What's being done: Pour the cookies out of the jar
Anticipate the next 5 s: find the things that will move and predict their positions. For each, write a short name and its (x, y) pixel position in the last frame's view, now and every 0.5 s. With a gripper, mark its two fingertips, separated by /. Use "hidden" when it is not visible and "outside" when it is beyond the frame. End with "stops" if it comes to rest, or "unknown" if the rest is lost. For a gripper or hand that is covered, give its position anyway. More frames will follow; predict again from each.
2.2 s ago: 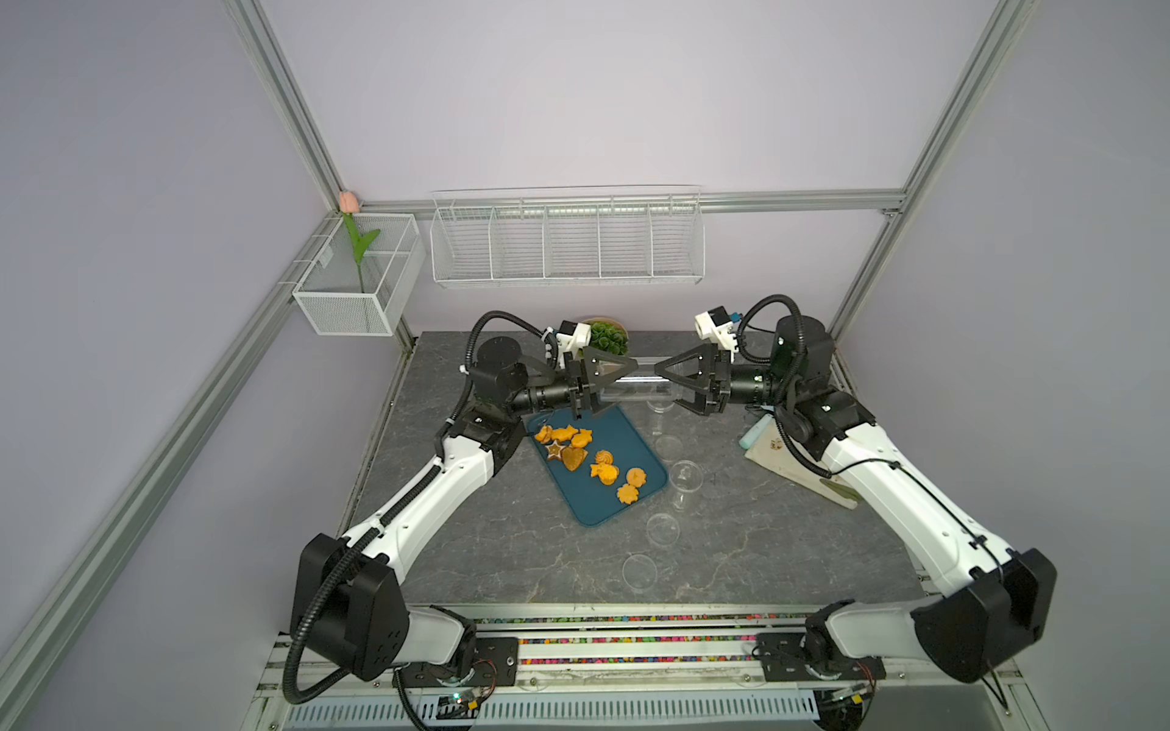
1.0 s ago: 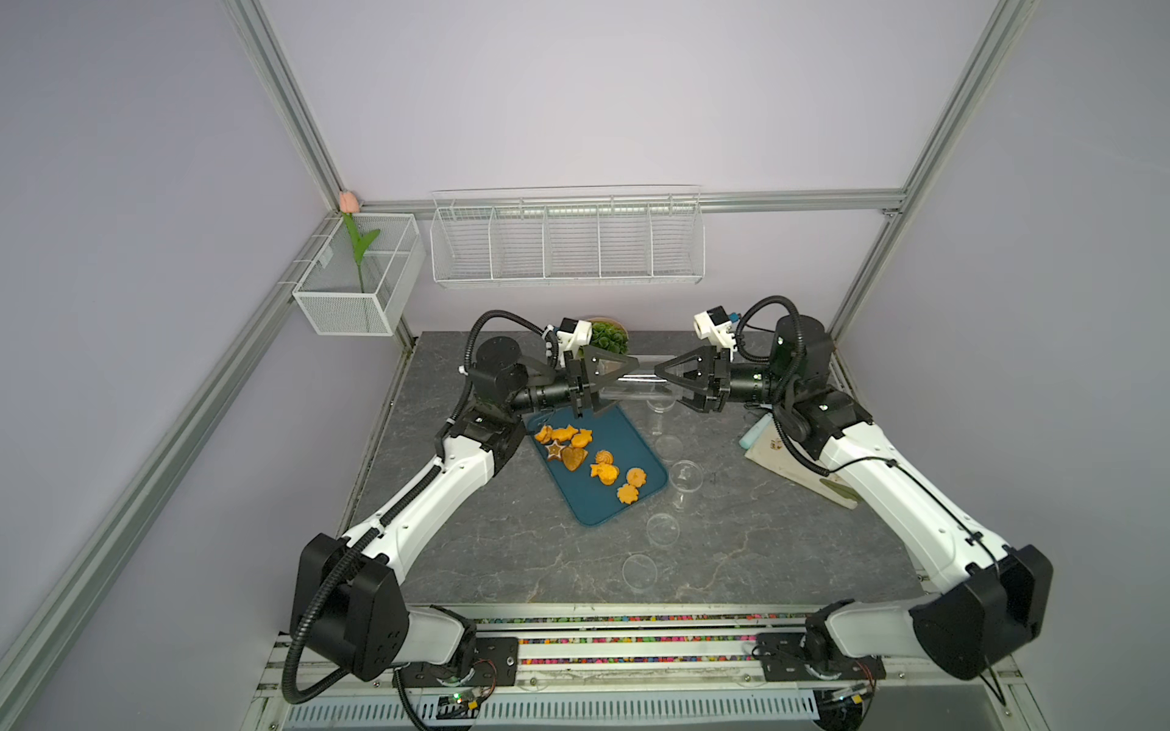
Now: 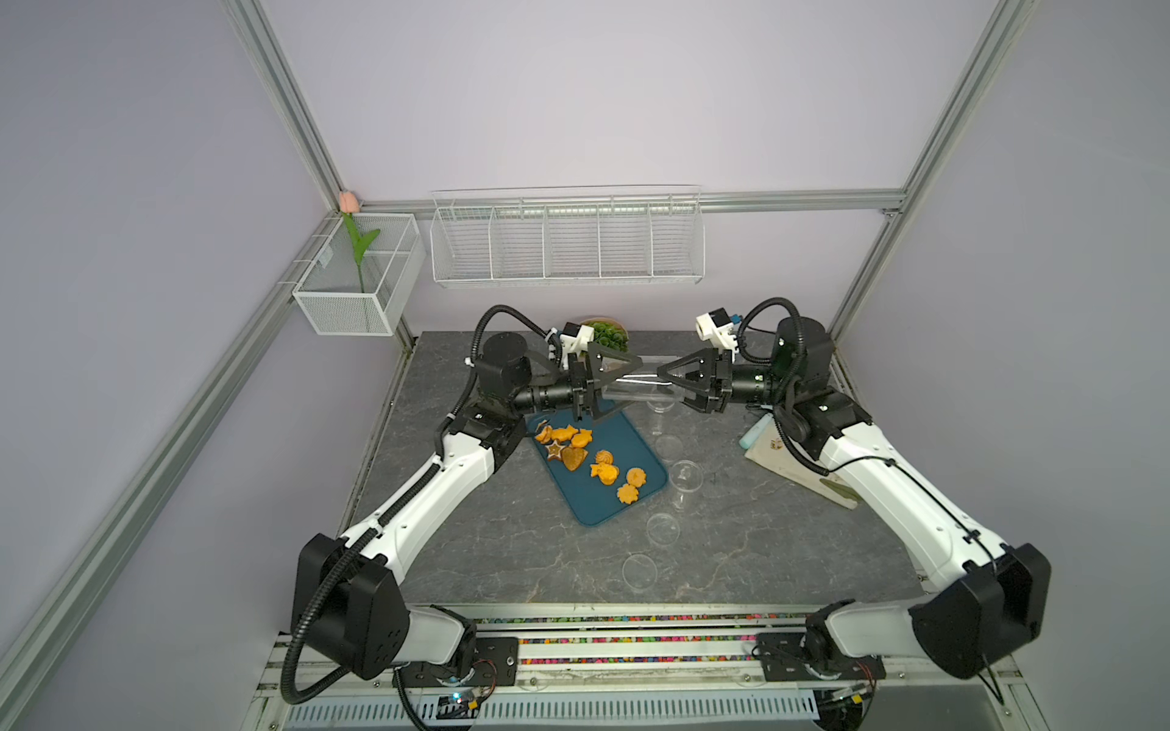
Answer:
clear plastic jar: (645, 378) (653, 378) (653, 385) (627, 400) (585, 418) (545, 446) (545, 462) (549, 486) (551, 500) stops
robot's left gripper: (633, 397)/(640, 365) (607, 401)/(621, 369) (507, 421)/(533, 387) (462, 432)/(497, 396) (435, 441)/(476, 407) (415, 464)/(458, 431) (405, 484)/(452, 450) (398, 488)/(448, 454) stops
robot's right gripper: (657, 373)/(658, 386) (668, 371)/(669, 385) (672, 380)/(675, 393) (641, 395)/(650, 403) (591, 414)/(609, 414) (545, 442)/(569, 433) (538, 462)/(561, 448) (540, 495)/(562, 475) (543, 506)/(563, 483) (544, 513)/(564, 488) (544, 524)/(569, 489)

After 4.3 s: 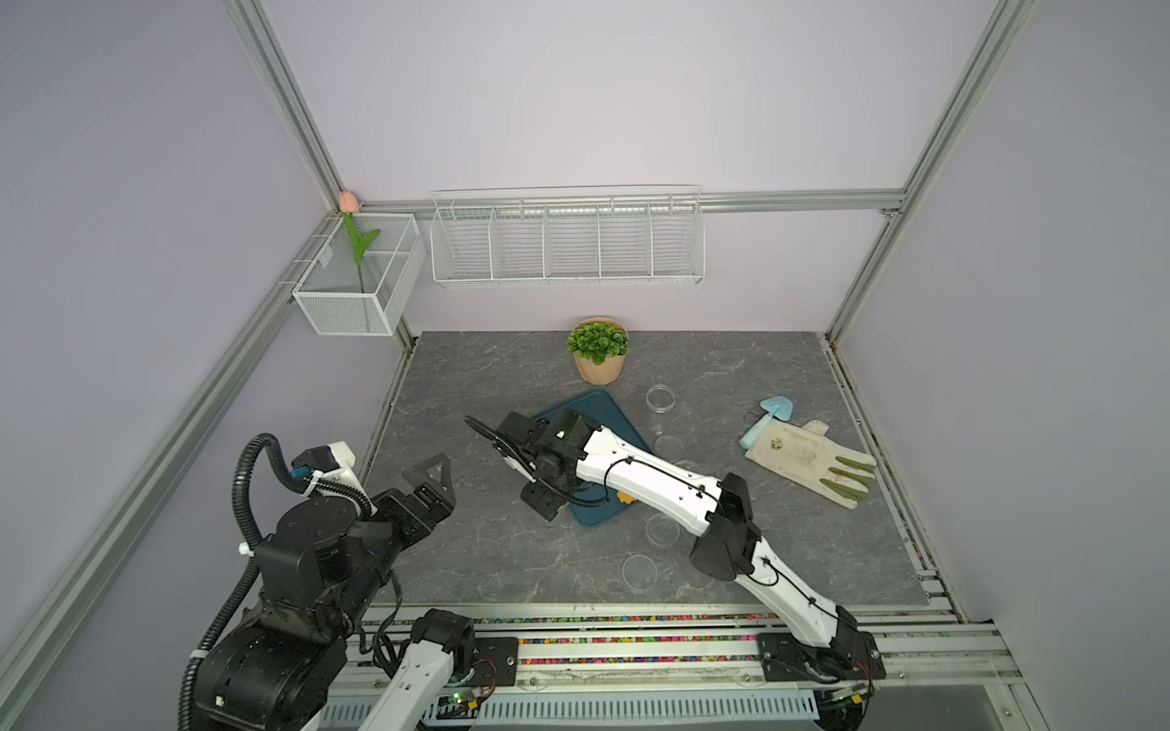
robot's left gripper: (394, 491)/(445, 457) (394, 491)/(445, 456) (394, 490)/(445, 456) (395, 489)/(445, 455) (397, 482)/(449, 449) (398, 481)/(450, 448) (398, 478)/(450, 446) (406, 471)/(457, 439) (415, 457)/(465, 426) (422, 434)/(473, 404) (430, 422)/(481, 395)
robot's right gripper: (543, 508)/(562, 485) (546, 522)/(567, 492) (544, 524)/(571, 487) (544, 523)/(571, 487) (539, 518)/(569, 483) (531, 497)/(563, 464) (551, 427)/(589, 402) (538, 393)/(568, 386) (606, 337)/(622, 347) (723, 317)/(740, 329) (770, 353)/(806, 356)

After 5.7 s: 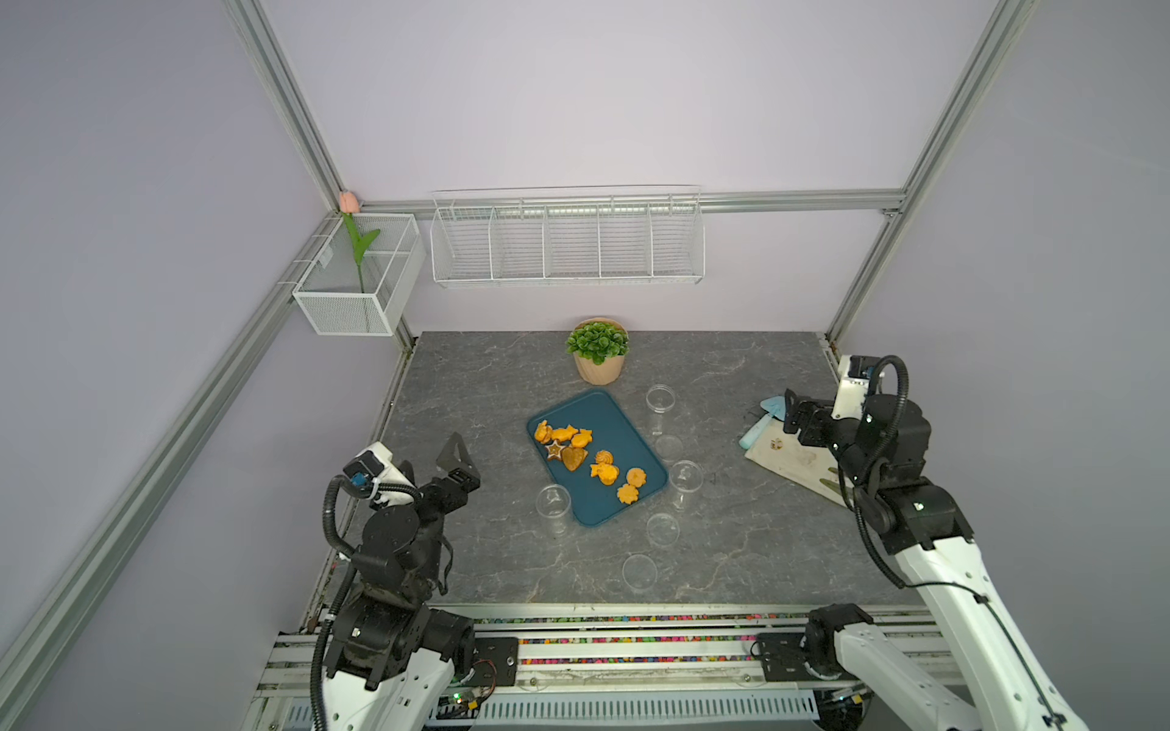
robot's left gripper: (408, 462)/(456, 435) (403, 489)/(452, 461) (393, 500)/(444, 468) (404, 485)/(458, 460) (419, 465)/(470, 445) (419, 457)/(467, 439) (428, 440)/(476, 425) stops
robot's right gripper: (787, 391)/(836, 396) (760, 437)/(803, 436) (761, 431)/(801, 431) (755, 429)/(793, 428) (752, 426)/(789, 424) (752, 427)/(789, 425) (752, 426)/(790, 424) (751, 432)/(789, 429) (749, 442)/(787, 437) (759, 428)/(799, 427) (759, 431)/(799, 430)

